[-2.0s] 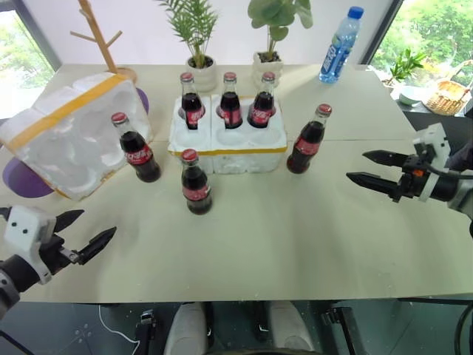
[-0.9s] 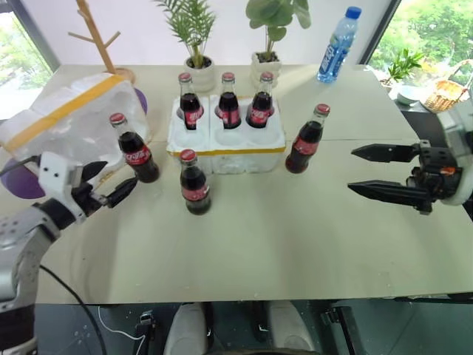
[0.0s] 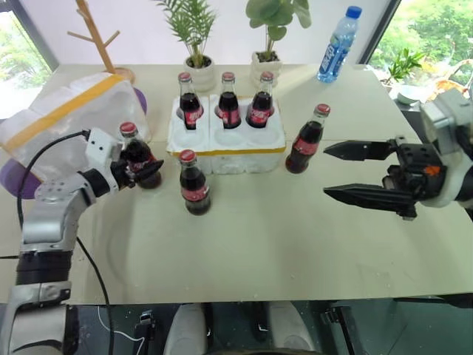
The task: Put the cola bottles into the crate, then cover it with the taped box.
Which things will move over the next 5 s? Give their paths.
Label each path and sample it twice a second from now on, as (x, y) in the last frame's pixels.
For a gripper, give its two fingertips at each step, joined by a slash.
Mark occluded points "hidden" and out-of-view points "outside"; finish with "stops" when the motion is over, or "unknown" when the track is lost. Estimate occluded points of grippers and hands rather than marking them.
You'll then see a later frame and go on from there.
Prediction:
glass cola bottle: (140, 157) (155, 97) (190, 110) (191, 126) stops
glass cola bottle: (196, 184) (196, 184) (196, 184) (196, 184) (196, 184) (194, 184) (193, 177) (218, 132) (242, 87) (229, 116) (229, 124)
left gripper: (143, 146)/(163, 161) (165, 93)/(183, 105) (197, 107)/(211, 123) (194, 110)/(208, 133) (137, 164)/(146, 197) (142, 178)/(154, 212) (138, 170)/(153, 204) (143, 156)/(160, 188) (148, 142)/(167, 172) (159, 134)/(179, 163) (185, 137)/(200, 169)
right gripper: (323, 151)/(323, 190) (320, 153)/(314, 189) (315, 159)/(308, 194) (294, 163)/(286, 198) (225, 175)/(219, 207) (202, 175)/(194, 204) (184, 169)/(176, 194) (205, 131)/(196, 149) (225, 94)/(217, 104) (230, 126)/(218, 139) (259, 148)/(241, 162)

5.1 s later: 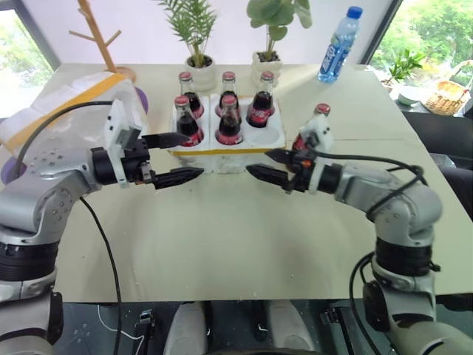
glass cola bottle: (308, 141) (308, 141) (308, 141) (310, 103) (306, 74) (269, 113) (265, 125) stops
white foam box with yellow tape: (77, 135) (77, 135) (77, 135) (77, 135) (77, 135) (77, 135) (77, 135) (77, 135) (77, 135) (76, 134) (76, 96)
left gripper: (190, 138)/(205, 170) (209, 135)/(220, 167) (210, 132)/(221, 166) (204, 133)/(217, 165) (197, 134)/(212, 166) (187, 136)/(204, 167) (150, 140)/(169, 171) (35, 168)/(51, 199) (2, 167)/(18, 196) (16, 170)/(33, 191) (31, 141)/(43, 156)
right gripper: (265, 152)/(245, 167) (333, 148)/(304, 156) (314, 135)/(290, 144) (306, 99)/(284, 107) (294, 74)/(274, 82) (260, 112)/(246, 124) (269, 111)/(252, 131) (296, 103)/(284, 133) (286, 111)/(284, 154) (290, 119)/(287, 165) (300, 122)/(293, 164)

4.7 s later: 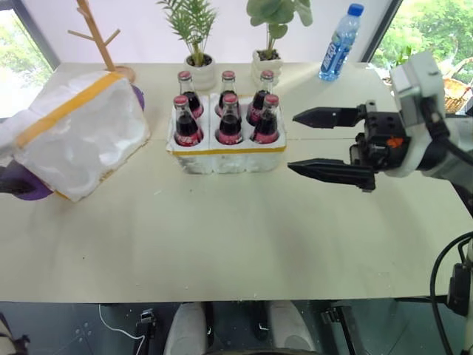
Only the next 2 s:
white foam box with yellow tape: (75, 134) (76, 71) (115, 29) (167, 59) (219, 90)
left gripper: (24, 172)/(36, 189) (36, 121)/(47, 134) (67, 62)/(73, 68) (106, 74)/(109, 71) (145, 85)/(144, 74)
right gripper: (292, 119)/(287, 165) (306, 124)/(298, 163) (314, 127)/(304, 162) (314, 130)/(302, 163) (313, 132)/(300, 164)

